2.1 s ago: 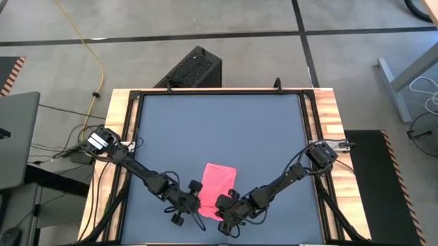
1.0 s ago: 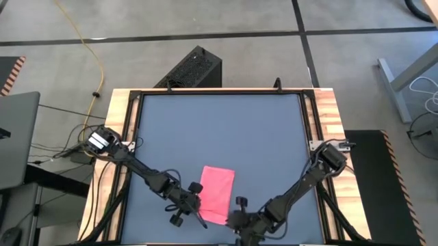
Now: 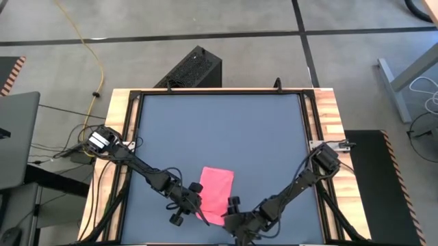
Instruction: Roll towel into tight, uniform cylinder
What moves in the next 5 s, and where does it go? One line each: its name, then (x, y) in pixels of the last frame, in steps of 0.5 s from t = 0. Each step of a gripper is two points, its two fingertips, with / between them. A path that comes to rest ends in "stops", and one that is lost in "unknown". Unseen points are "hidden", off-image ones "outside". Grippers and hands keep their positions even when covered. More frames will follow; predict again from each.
pink towel: (214, 195) (212, 196) (207, 199) (205, 197) (202, 197) (198, 197) (197, 197) stops
robot's left gripper: (195, 213)/(195, 213) (196, 215)/(196, 215) (193, 219)/(193, 219) (190, 218)/(190, 219) (184, 222)/(181, 224) (185, 216)/(183, 218) (192, 216)/(189, 222) (194, 212)/(190, 220) (192, 215)/(192, 216) (190, 218)/(190, 218) (188, 214)/(188, 214)
robot's right gripper: (223, 228)/(221, 217) (223, 224)/(222, 214) (223, 221)/(223, 220) (219, 224)/(219, 223) (218, 228)/(218, 228) (213, 226)/(214, 226) (211, 223)/(211, 222) (211, 223)/(211, 222) (210, 222)/(211, 221) (214, 228)/(216, 223) (215, 228)/(214, 217)

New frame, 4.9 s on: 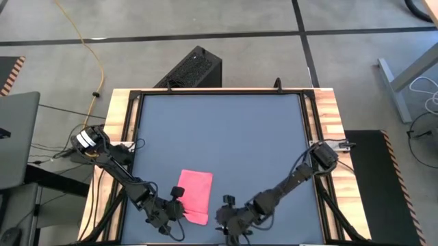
robot's left gripper: (188, 215)/(188, 215) (190, 212)/(190, 212) (190, 210)/(190, 210) (190, 209)/(190, 209) (185, 216)/(185, 216) (180, 210)/(180, 210) (182, 206)/(182, 212) (175, 201)/(174, 206) (178, 203)/(178, 208) (187, 207)/(187, 207) (186, 207)/(186, 207)
robot's right gripper: (215, 229)/(215, 219) (214, 224)/(211, 215) (209, 221)/(206, 212) (206, 216)/(204, 209) (199, 212)/(199, 211) (199, 209)/(199, 209) (201, 209)/(202, 208) (202, 208)/(202, 207) (202, 206)/(202, 206) stops

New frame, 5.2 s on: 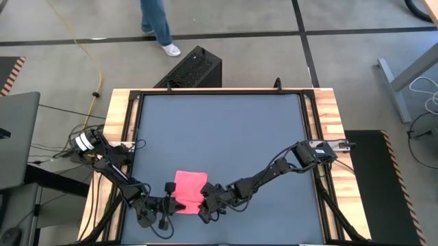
pink towel: (189, 193) (189, 193) (189, 193) (189, 193) (189, 193) (189, 193) (189, 195) (189, 197) (190, 202) (189, 206) (188, 206)
robot's left gripper: (186, 208)/(186, 208) (185, 211)/(185, 211) (185, 211)/(185, 211) (185, 211)/(185, 211) (185, 212)/(185, 212) (185, 212)/(185, 212) (183, 208)/(183, 208) (185, 205)/(185, 205) (181, 212)/(181, 212) (177, 221)/(177, 221) (176, 219)/(176, 219)
robot's right gripper: (198, 206)/(199, 205) (200, 213)/(203, 207) (207, 217)/(208, 208) (204, 223)/(202, 214) (200, 221)/(197, 213) (200, 217)/(198, 210) (201, 209)/(201, 203) (197, 215)/(197, 214) (199, 221)/(199, 220) stops

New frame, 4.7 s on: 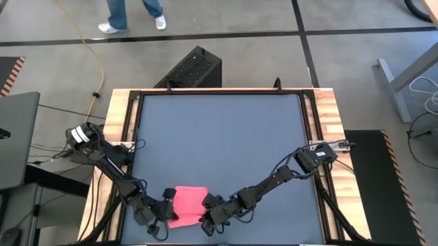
pink towel: (188, 206) (188, 206) (189, 206) (189, 205) (189, 205) (191, 205) (196, 204) (199, 203) stops
robot's left gripper: (179, 219)/(179, 219) (169, 228)/(169, 228) (176, 220)/(171, 229) (177, 218)/(172, 228) (176, 219)/(174, 223) (177, 223)/(177, 223) (182, 222)/(182, 222) (182, 211)/(182, 211) (177, 206)/(177, 209) (186, 211)/(184, 214) (195, 207)/(195, 210)
robot's right gripper: (201, 223)/(201, 222) (201, 222)/(201, 221) (201, 222)/(201, 221) (200, 221)/(201, 220) (200, 220)/(200, 219) (203, 225)/(204, 224) (212, 226)/(212, 226) (215, 217)/(215, 217) stops

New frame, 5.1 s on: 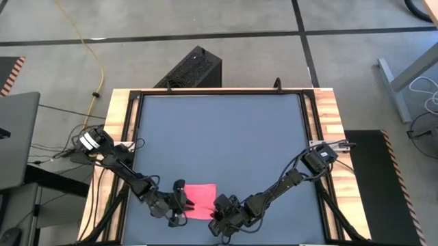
robot's right gripper: (212, 215)/(214, 214) (211, 214)/(213, 212) (212, 221)/(216, 210) (214, 231)/(212, 218) (212, 221)/(210, 209) (212, 215)/(211, 204) (214, 212)/(214, 205) (215, 217)/(214, 210) (219, 225)/(216, 213) (211, 223)/(207, 212) (211, 219)/(207, 208)

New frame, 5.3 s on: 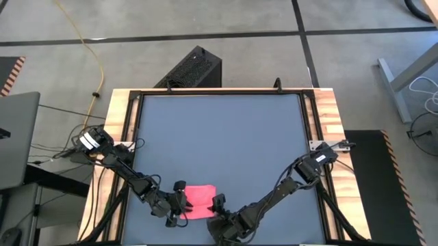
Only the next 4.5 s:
robot's left gripper: (192, 208)/(192, 211) (190, 209)/(189, 212) (188, 210)/(187, 214) (182, 221)/(180, 225) (187, 213)/(183, 222) (186, 204)/(183, 213) (186, 201)/(183, 210) (183, 210)/(183, 211) (177, 219)/(177, 219) (175, 217)/(175, 219)
robot's right gripper: (210, 216)/(208, 205) (210, 210)/(210, 209) (210, 215)/(210, 214) (208, 217)/(208, 216) (208, 218)/(208, 216) (208, 218)/(208, 217) (208, 218)/(208, 217) (209, 221)/(209, 220) (210, 224)/(211, 223) (206, 214)/(206, 213)

